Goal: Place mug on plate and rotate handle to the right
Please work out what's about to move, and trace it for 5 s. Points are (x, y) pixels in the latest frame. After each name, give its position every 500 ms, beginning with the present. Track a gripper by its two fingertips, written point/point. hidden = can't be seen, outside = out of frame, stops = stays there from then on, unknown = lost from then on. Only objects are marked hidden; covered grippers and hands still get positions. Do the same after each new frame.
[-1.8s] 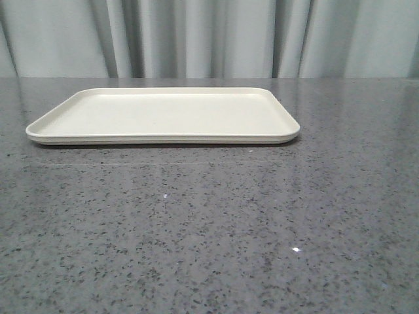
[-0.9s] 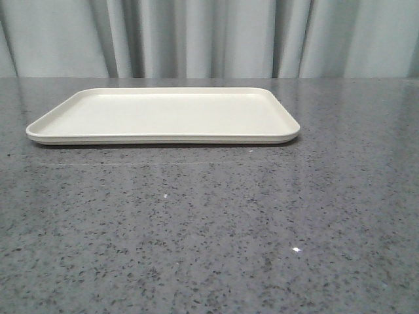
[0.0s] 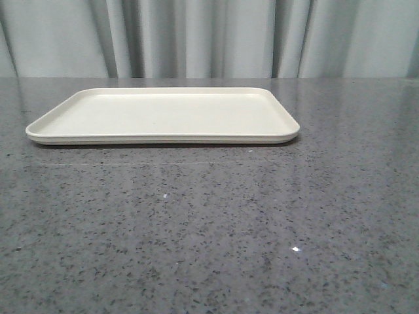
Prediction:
white smiley mug with black handle: hidden hidden hidden hidden hidden hidden hidden (0, 116) (45, 78) (117, 35) (159, 67)

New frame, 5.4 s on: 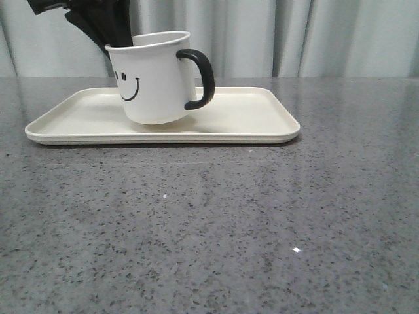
white smiley mug with black handle: (157, 78) (161, 83) (165, 87) (168, 90) stops
left gripper: (118, 63)/(126, 61) (116, 64)/(137, 59) (115, 64)/(148, 57) (114, 64)/(155, 56) outside outside outside outside outside outside outside

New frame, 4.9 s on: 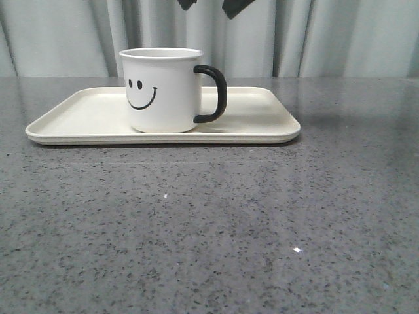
white smiley mug with black handle: (168, 90) (168, 90) (168, 67) (169, 43) (170, 42) (173, 73) (172, 86) (171, 90) stops
right gripper: (185, 10)/(230, 18) (175, 57)/(217, 65) outside outside outside (181, 55)/(188, 54) (180, 62)/(187, 61) (178, 67)/(188, 66) (169, 67)/(194, 63) outside outside

